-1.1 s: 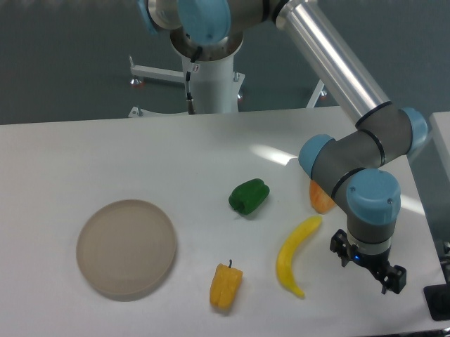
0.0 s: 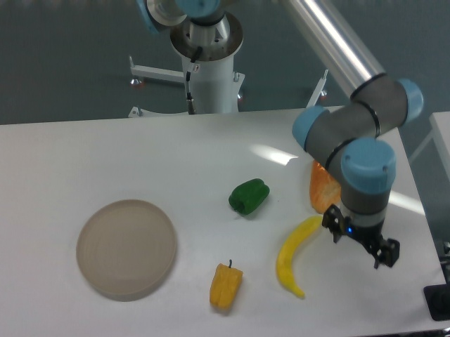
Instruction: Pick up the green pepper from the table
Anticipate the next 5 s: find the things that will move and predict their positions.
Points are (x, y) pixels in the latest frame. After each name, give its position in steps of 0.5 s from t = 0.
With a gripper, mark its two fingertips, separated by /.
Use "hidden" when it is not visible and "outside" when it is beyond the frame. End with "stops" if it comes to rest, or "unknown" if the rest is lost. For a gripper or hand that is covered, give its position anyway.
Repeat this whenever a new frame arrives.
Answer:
green pepper: (249, 196) (249, 196) (249, 196) (249, 196) (249, 196) (249, 196) (248, 196) (251, 197) (271, 205) (301, 213) (322, 213)
gripper: (377, 267)/(339, 243) (348, 219)/(313, 196) (302, 201)/(271, 178) (280, 196)/(251, 173) (270, 192)/(243, 170) (267, 199)/(239, 177) (263, 201)/(237, 178) (256, 198)/(247, 191) (280, 203)/(270, 196) (311, 218)/(301, 210) (332, 214)/(322, 206)

